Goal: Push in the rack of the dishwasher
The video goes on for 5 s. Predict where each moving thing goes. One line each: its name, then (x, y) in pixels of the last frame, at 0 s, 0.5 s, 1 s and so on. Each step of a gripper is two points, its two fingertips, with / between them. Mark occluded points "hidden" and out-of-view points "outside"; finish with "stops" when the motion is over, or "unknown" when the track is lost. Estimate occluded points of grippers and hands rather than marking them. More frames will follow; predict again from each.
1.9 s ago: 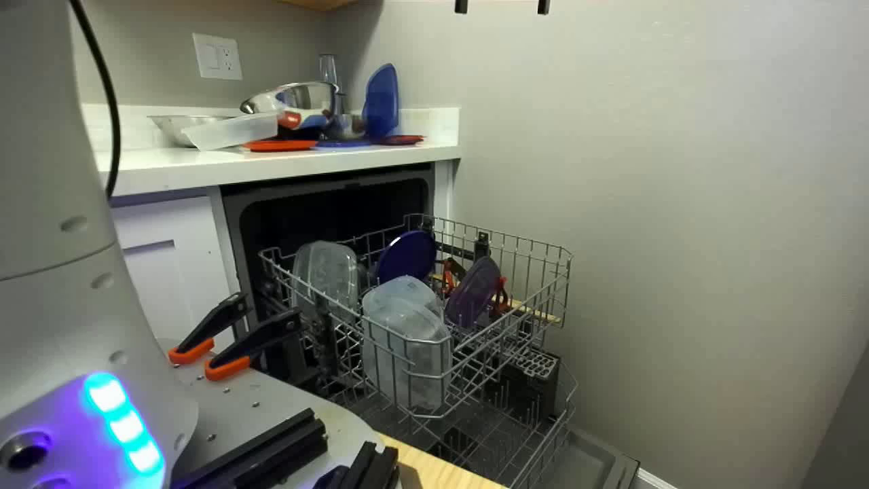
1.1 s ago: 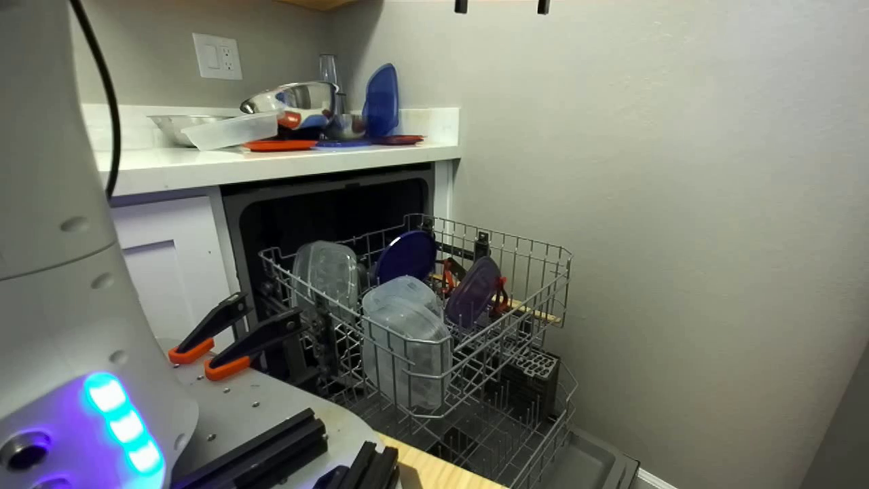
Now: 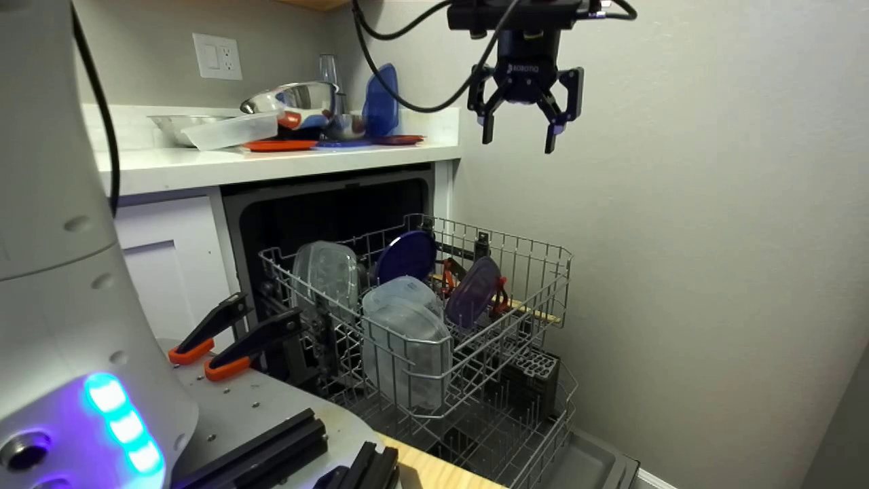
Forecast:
gray wire upper dishwasher rack with dishes: (418, 304) (418, 304) (418, 304) (418, 304) (418, 304) (418, 304) (418, 304) (418, 304) (414, 303) (395, 294) (371, 284)
gripper: (546, 153)/(490, 145) (564, 194)/(511, 182) (561, 237)/(514, 223) (552, 276)/(509, 260) (558, 291)/(519, 275) (562, 293)/(522, 277) (556, 299)/(517, 283) (541, 303)/(504, 286) (535, 300)/(501, 283) (507, 285)/(477, 269) (473, 270)/(446, 256)

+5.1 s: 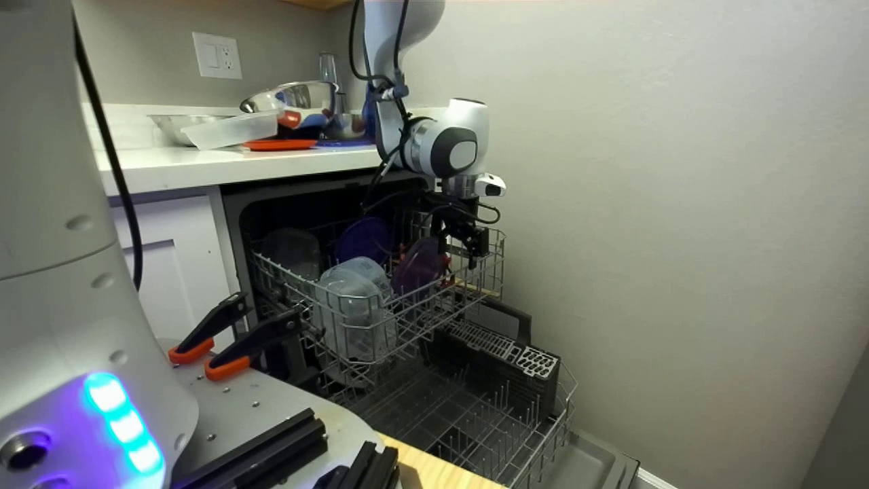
gray wire upper dishwasher rack with dishes: (368, 283) (354, 277) (354, 277) (354, 277) (354, 277) (353, 277) (350, 275) (335, 267) (325, 263) stops
gripper: (470, 268)/(442, 254) (440, 253)/(414, 240) (429, 254)/(403, 243) (454, 252)/(426, 243) (453, 245)/(423, 234) (453, 264)/(423, 253) (444, 266)/(415, 255) (423, 251)/(396, 241) (403, 259)/(376, 248) (404, 259)/(378, 248) (416, 258)/(389, 246)

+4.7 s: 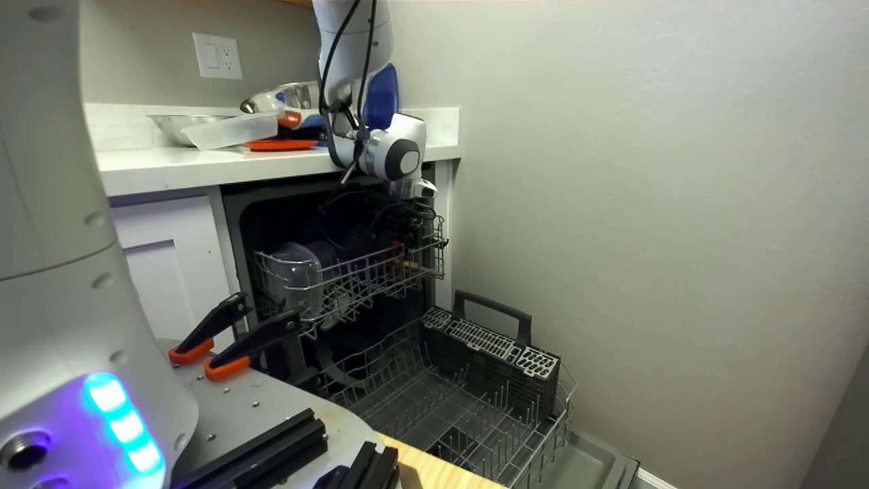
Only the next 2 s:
gripper: (406, 259)/(379, 248) (423, 253)/(396, 240) (432, 251)/(404, 232) (446, 252)/(415, 233) (453, 241)/(418, 225)

